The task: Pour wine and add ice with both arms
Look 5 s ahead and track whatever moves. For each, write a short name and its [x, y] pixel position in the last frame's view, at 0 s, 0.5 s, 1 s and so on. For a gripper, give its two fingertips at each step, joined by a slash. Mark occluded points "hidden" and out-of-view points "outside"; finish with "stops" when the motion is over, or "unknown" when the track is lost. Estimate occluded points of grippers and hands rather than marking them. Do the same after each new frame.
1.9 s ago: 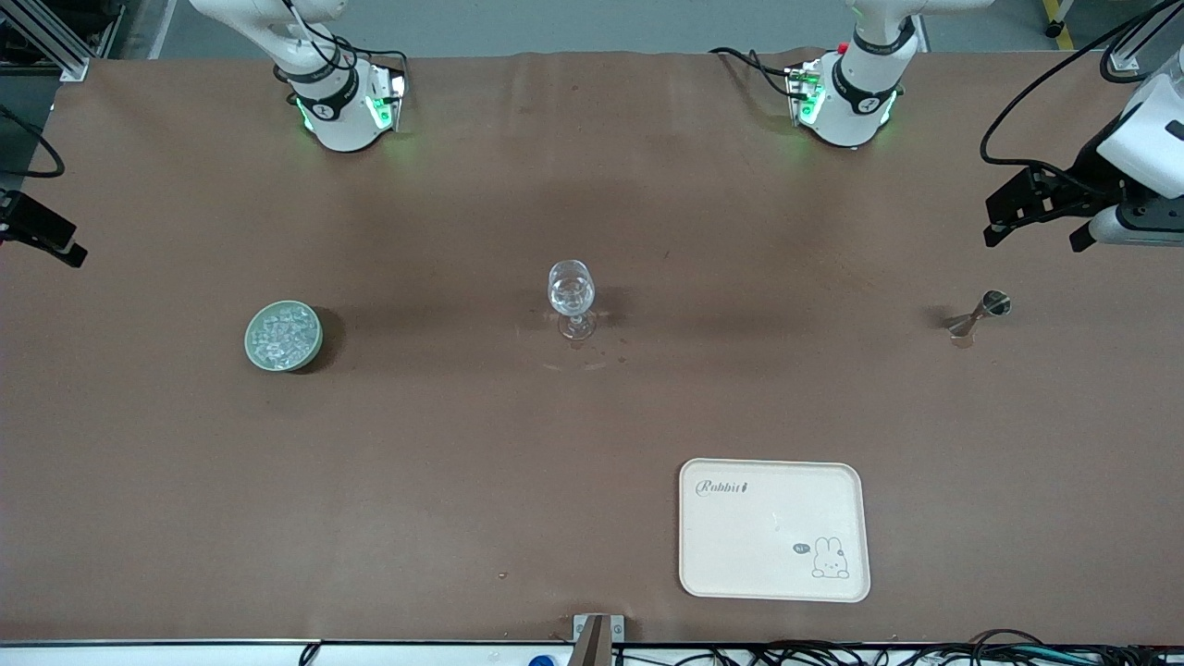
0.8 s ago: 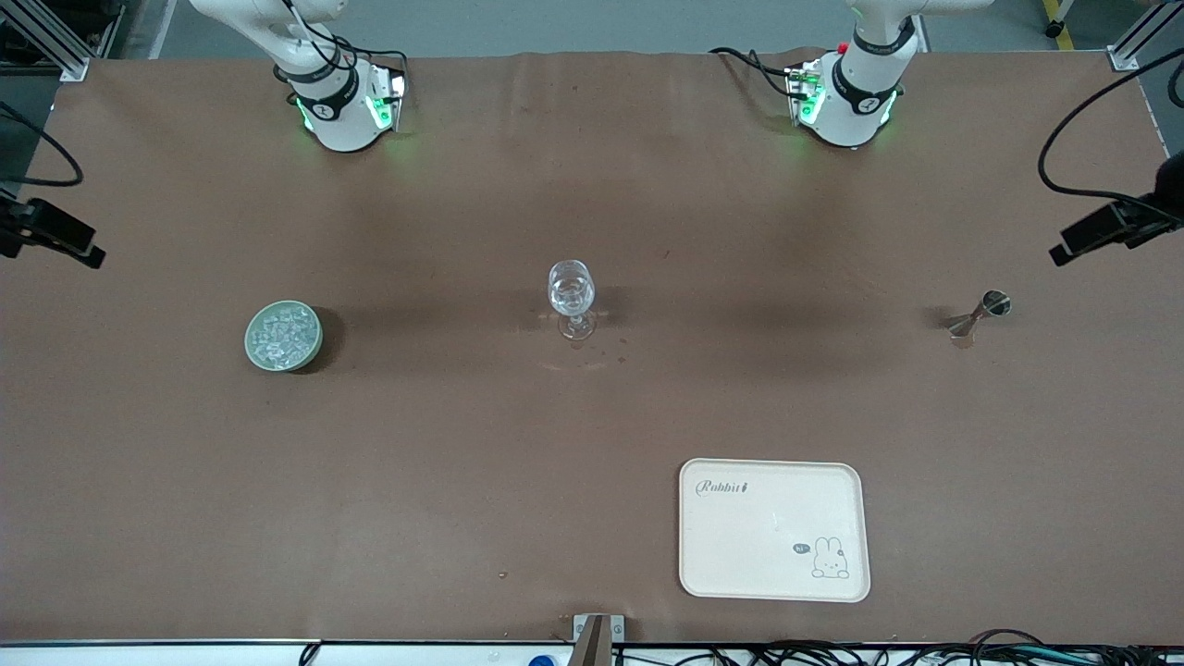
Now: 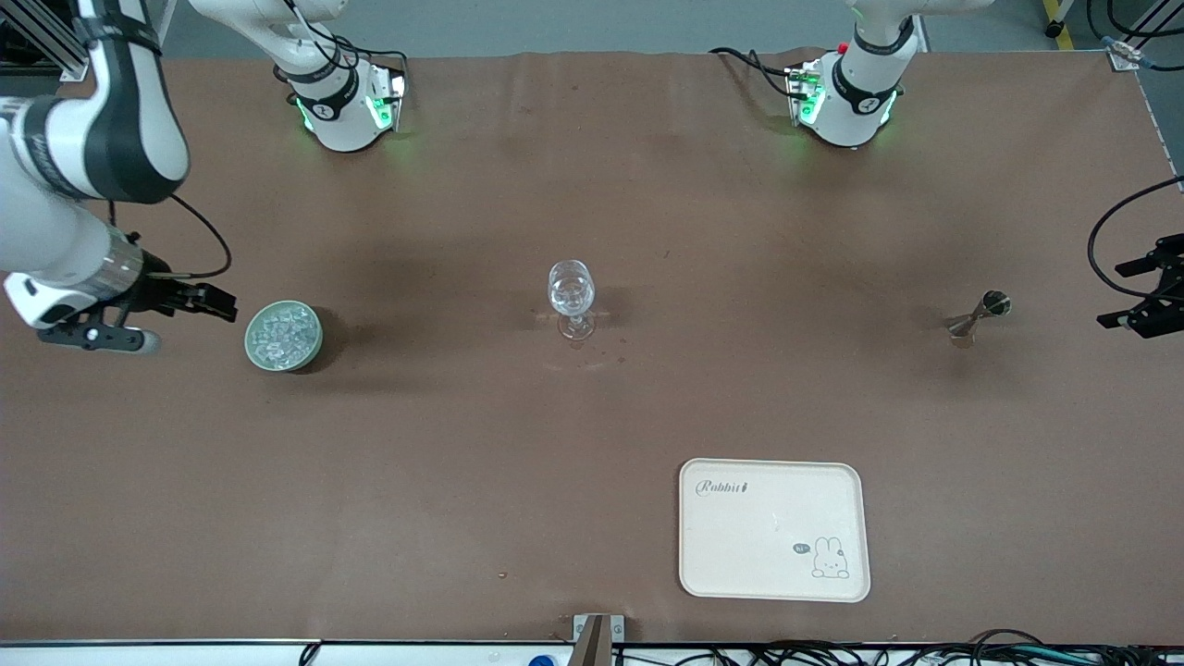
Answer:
robot's left gripper: [1103, 322]/[1117, 275] [1087, 331]/[1083, 282] [1054, 336]/[1042, 289] [1012, 331]/[999, 286] [997, 333]/[981, 290] [984, 334]/[966, 297] [979, 332]/[965, 304] [972, 324]/[967, 315] [978, 319]/[973, 310] [984, 320]/[980, 309] [966, 316]/[963, 303]
robot's right gripper: [179, 313]/[235, 318] [240, 326]/[282, 328] [266, 336]/[300, 338] [275, 334]/[306, 336] [281, 337]/[309, 338] [289, 335]/[299, 335] [284, 332]/[288, 332] [265, 346]/[288, 346] [266, 350]/[290, 349] [268, 350]/[293, 348] [276, 348]/[288, 347]

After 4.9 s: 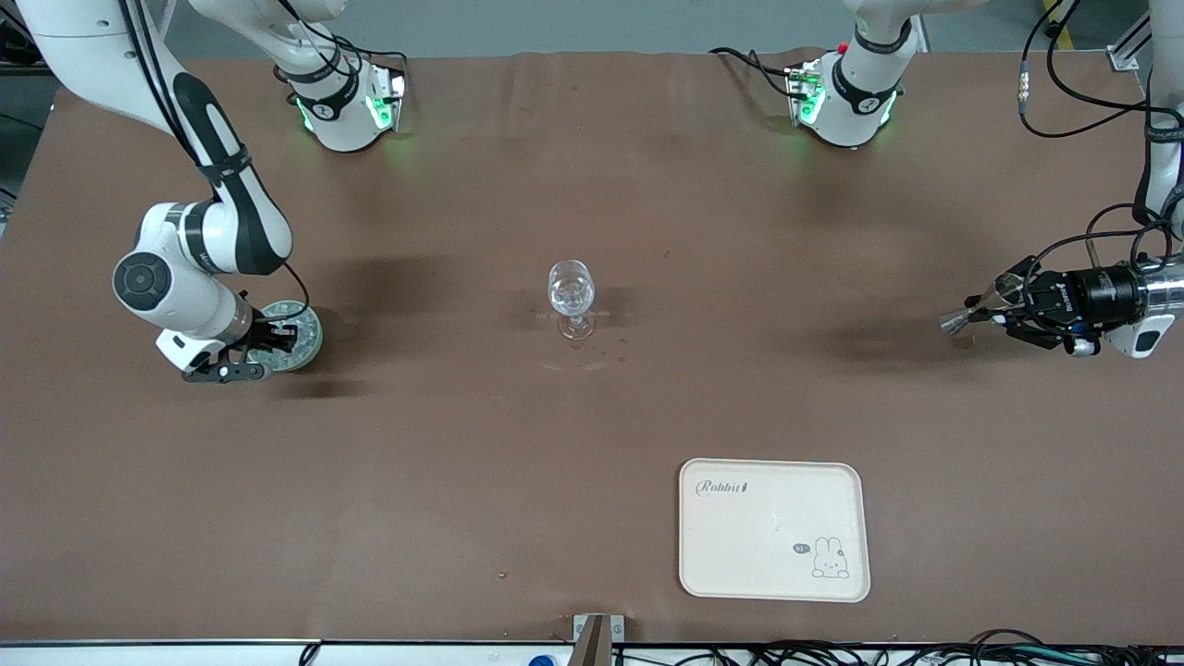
metal jigger: [980, 305] [918, 292] [855, 278] [768, 265] [663, 270] [626, 275] [614, 282] [604, 288] stops
clear ice cube: [292, 339] [245, 339] [197, 340] [129, 324] [63, 267] [25, 254] [25, 254] stops
robot's left gripper: [971, 316]/[967, 304] [932, 302]/[930, 289] [863, 282]/[864, 270] [760, 271]/[763, 260] [652, 287]/[654, 275] [622, 293]/[624, 282] [612, 299]/[614, 288] [606, 313]/[609, 302] [597, 305]/[601, 295] stops
robot's right gripper: [276, 349]/[288, 348] [268, 340]/[280, 339] [214, 341]/[228, 341] [128, 320]/[145, 321] [62, 259]/[81, 260] [24, 248]/[45, 250] [31, 250]/[52, 251] stops

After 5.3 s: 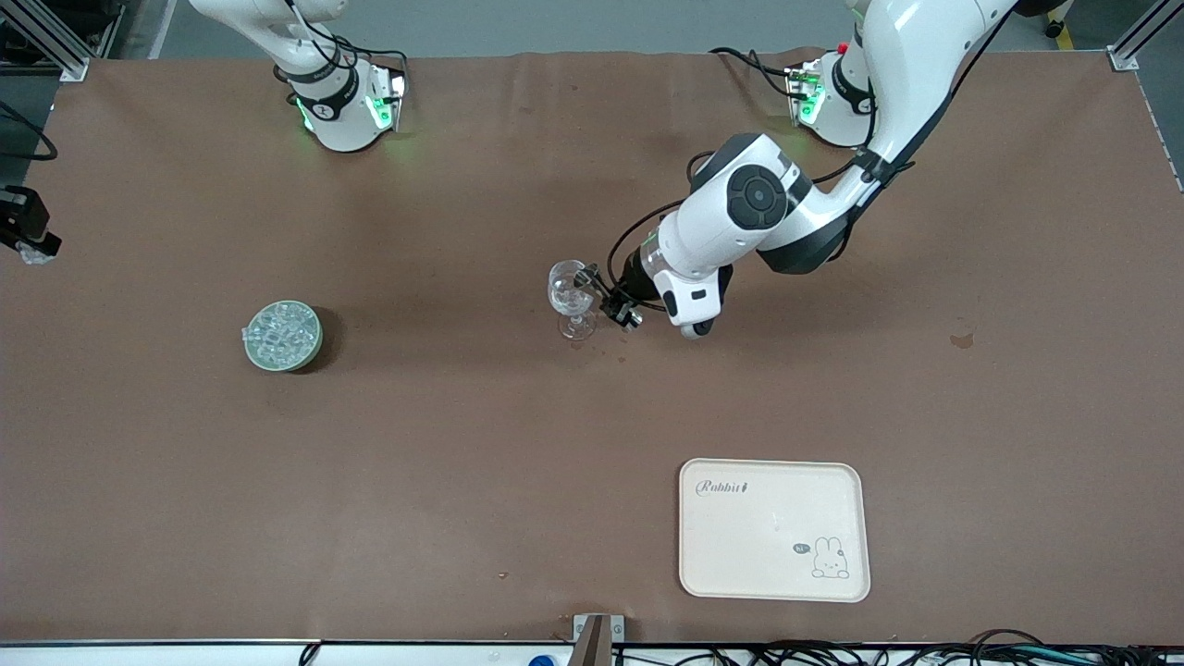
metal jigger: [607, 298] [606, 298] [647, 332] [738, 408] [803, 464] [820, 482] [837, 499] [845, 510] stops
clear ice cube: [37, 255] [60, 250] [145, 251] [321, 261] [462, 273] [508, 279] [553, 285] [580, 289] stops
robot's left gripper: [605, 308]/[610, 298] [594, 300]/[598, 289] [634, 340]/[635, 327] [737, 426]/[733, 413] [813, 496]/[806, 483] [841, 516]/[834, 504] [850, 524]/[842, 514] [845, 530]/[836, 521] [839, 530]/[829, 518] [845, 522]/[815, 478] [899, 496]/[871, 445]
robot's right gripper: [39, 251]/[59, 252] [41, 249]/[61, 251] [140, 238]/[158, 241] [324, 262]/[339, 268] [494, 259]/[508, 264] [550, 259]/[564, 264] [551, 275]/[563, 280] [559, 272]/[572, 278] [563, 271]/[576, 276] [562, 271]/[577, 277] [554, 268]/[586, 280]

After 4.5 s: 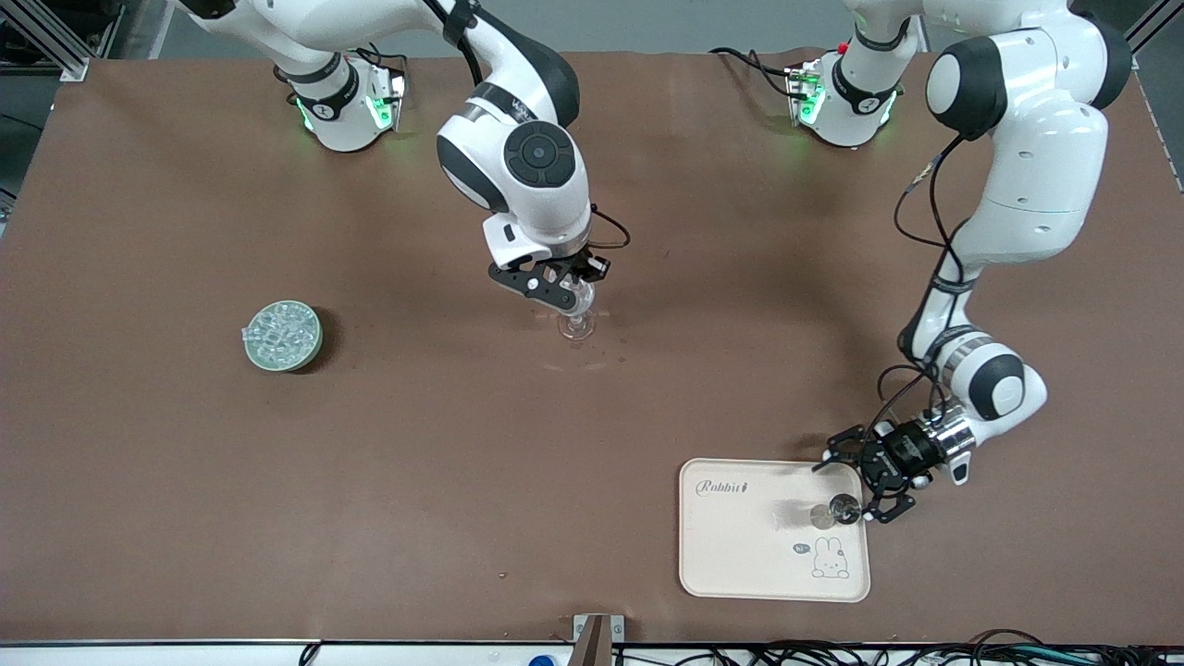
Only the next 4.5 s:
robot's left gripper: [846, 520]/[816, 474] [900, 496]/[871, 445] [927, 484]/[914, 432] [1027, 511]/[1010, 458] [1067, 486]/[1079, 441] [983, 408]/[1047, 392] [965, 303]/[1038, 302] [957, 275]/[1033, 276] [954, 278]/[1028, 279] [965, 272]/[1040, 274]
robot's right gripper: [562, 271]/[577, 277] [554, 268]/[586, 280] [548, 265]/[593, 282] [548, 263]/[598, 283] [499, 267]/[556, 288] [259, 267]/[330, 289] [39, 262]/[124, 280] outside/[77, 266] outside/[73, 270] outside/[67, 269]

